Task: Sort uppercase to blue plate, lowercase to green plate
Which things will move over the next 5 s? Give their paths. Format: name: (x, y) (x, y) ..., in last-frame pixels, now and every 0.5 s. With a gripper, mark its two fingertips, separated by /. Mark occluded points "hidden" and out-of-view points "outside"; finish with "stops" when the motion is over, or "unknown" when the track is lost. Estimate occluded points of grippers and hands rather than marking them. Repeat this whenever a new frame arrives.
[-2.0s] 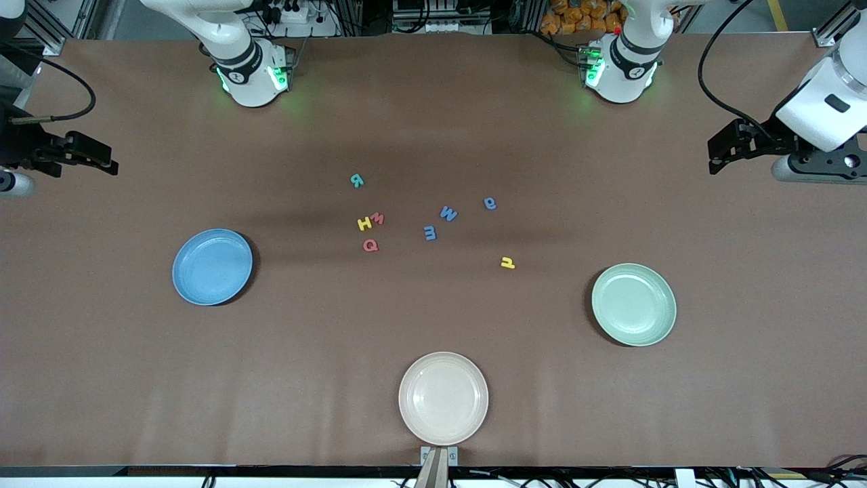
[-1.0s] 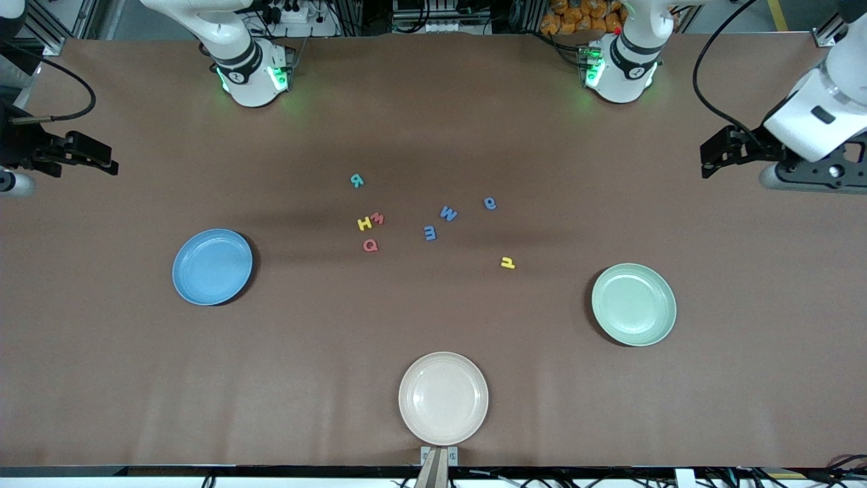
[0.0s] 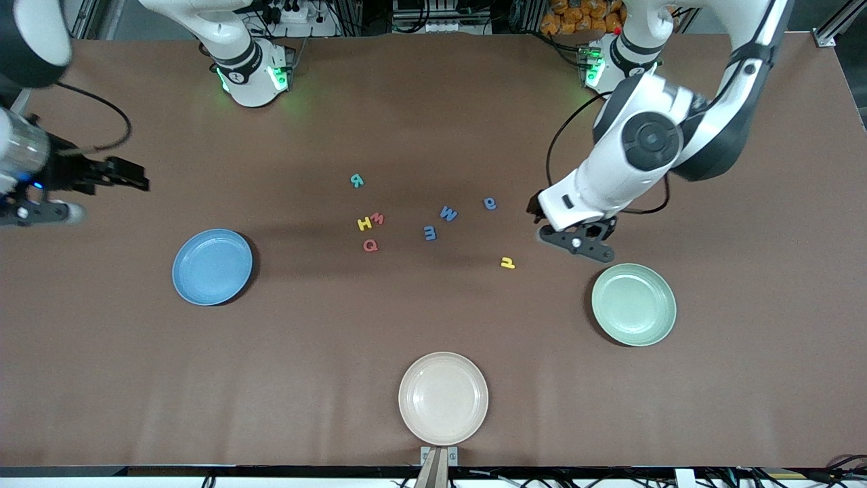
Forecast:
robot's left gripper: (537, 222)/(579, 237) (514, 241)/(552, 255) (494, 254)/(531, 260) (488, 262)/(522, 264) (496, 268)/(527, 270) (496, 268)/(525, 270) (491, 264)/(519, 266) (493, 265)/(517, 267) (499, 267)/(516, 268) (502, 268)/(515, 269) (545, 289)/(559, 290)
robot's right gripper: (101, 191)/(150, 188) (192, 216)/(235, 218) (269, 203)/(309, 207) (314, 193)/(350, 198) (330, 184)/(363, 190) (335, 183)/(368, 189) (336, 183)/(368, 186) (334, 182)/(367, 181) (337, 183)/(369, 181) stops

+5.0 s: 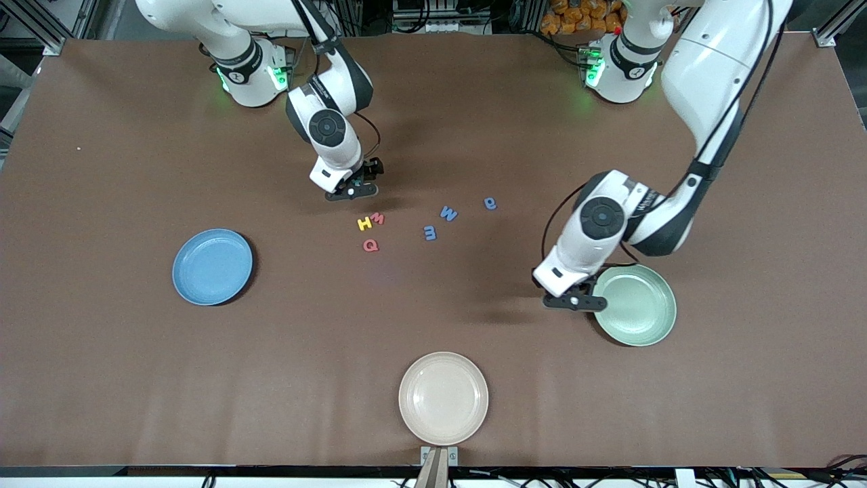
robot's left gripper: (549, 291)/(564, 292) (575, 300)/(590, 300) (624, 307)/(639, 308) (634, 307)/(652, 309) (596, 299)/(635, 301) (518, 266)/(555, 261) (465, 231)/(499, 219) (434, 221)/(468, 210) (421, 227)/(453, 220) (416, 232)/(446, 227) (415, 234)/(444, 229)
robot's right gripper: (341, 181)/(372, 176) (350, 181)/(365, 178) (351, 178)/(361, 176) (342, 186)/(353, 185) (274, 219)/(285, 219) (195, 241)/(206, 240) (201, 253)/(218, 251) (209, 249)/(245, 250) (286, 231)/(320, 242) (321, 232)/(352, 246) (338, 240)/(368, 253)

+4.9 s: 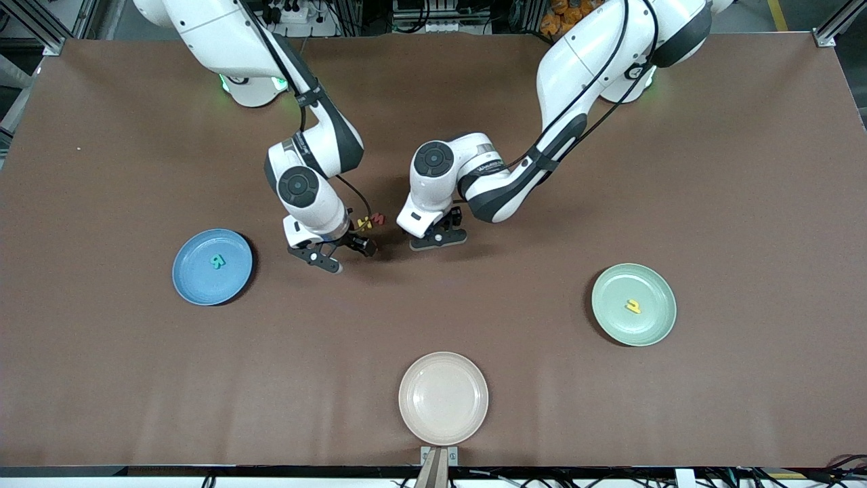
robot's left gripper: (415, 235)/(444, 229) (416, 232)/(442, 228) (421, 234)/(439, 231) (427, 240)/(437, 238) (463, 274)/(473, 271) (549, 279)/(560, 277) (608, 279)/(619, 279) (621, 279)/(632, 279) (613, 278)/(642, 278) (564, 269)/(600, 263) (502, 243)/(536, 231)
robot's right gripper: (336, 240)/(367, 253) (346, 240)/(377, 253) (348, 241)/(378, 254) (350, 240)/(381, 252) (356, 237)/(387, 249) (357, 241)/(387, 252) (359, 243)/(383, 252) (363, 247)/(377, 252) (357, 247)/(371, 253) (306, 255)/(321, 260) (214, 264)/(230, 268)

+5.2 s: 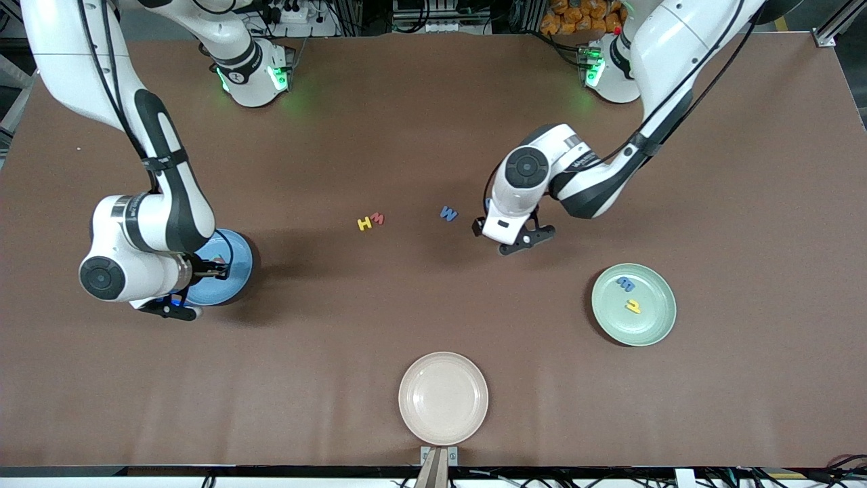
robot's left gripper: (486, 233)/(519, 220) (470, 223)/(500, 207) (471, 217)/(502, 204) (475, 207)/(506, 195) (483, 207)/(512, 198) (483, 209)/(507, 201) (482, 207)/(502, 201) (488, 209)/(497, 207) (518, 245)/(527, 243) (597, 279)/(608, 279) (638, 297)/(650, 297)
robot's right gripper: (207, 264)/(225, 267) (211, 260)/(247, 266) (268, 239)/(302, 252) (328, 220)/(356, 241) (338, 218)/(363, 240) (348, 212)/(371, 234) (350, 210)/(374, 232) (353, 214)/(374, 233) (359, 219)/(370, 229) (358, 218)/(370, 228) (348, 221)/(360, 231)

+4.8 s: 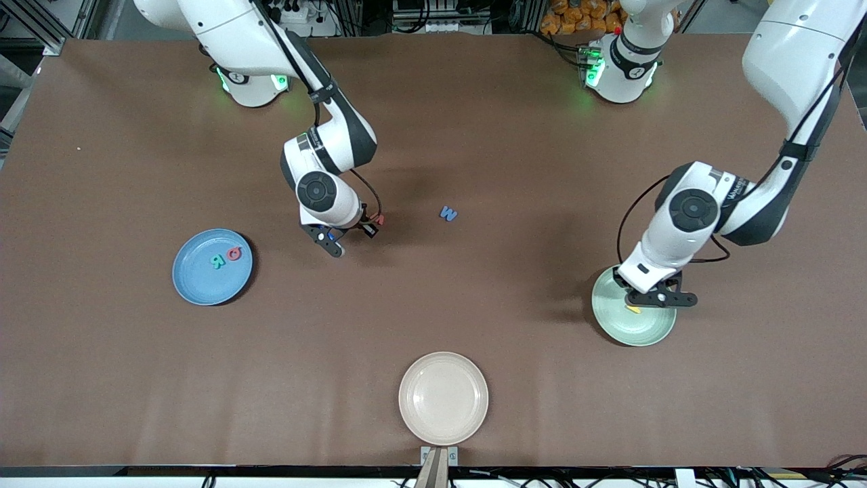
yellow letter H: hidden (321, 236) (246, 251) hidden hidden (232, 271) stops
robot's left gripper: (630, 290)/(641, 291) (634, 301)/(656, 302) (631, 299)/(673, 296) (627, 296)/(671, 292) (623, 287)/(667, 283) (620, 285)/(665, 282) (629, 279)/(676, 275) (631, 279)/(678, 274) (634, 276)/(683, 271) stops
robot's right gripper: (357, 216)/(368, 226) (324, 229)/(335, 239) (237, 253)/(248, 260) (210, 251)/(232, 265) (222, 244)/(254, 261) (296, 223)/(328, 241) (373, 209)/(405, 227) (417, 214)/(448, 229) (432, 210)/(461, 225) stops

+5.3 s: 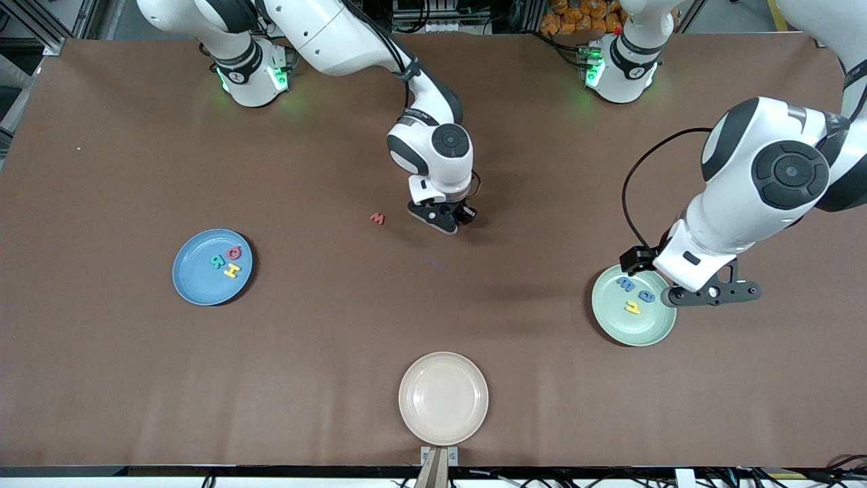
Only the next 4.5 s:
blue uppercase letter W: (448, 213) hidden hidden hidden hidden hidden hidden (196, 260) stops
robot's left gripper: (632, 273)/(681, 269) (608, 264)/(658, 263) (570, 247)/(618, 249) (541, 236)/(586, 232) (497, 222)/(541, 214) (427, 219)/(465, 205) (394, 223)/(428, 208) (379, 219)/(413, 206) (371, 219)/(398, 204) (372, 215)/(393, 199)
robot's right gripper: (443, 215)/(458, 223) (444, 217)/(456, 224) (418, 232)/(430, 240) (335, 252)/(347, 261) (253, 255)/(268, 262) (203, 257)/(219, 262) (178, 253)/(200, 259) (168, 252)/(207, 261) (118, 239)/(163, 247) (86, 216)/(133, 215)

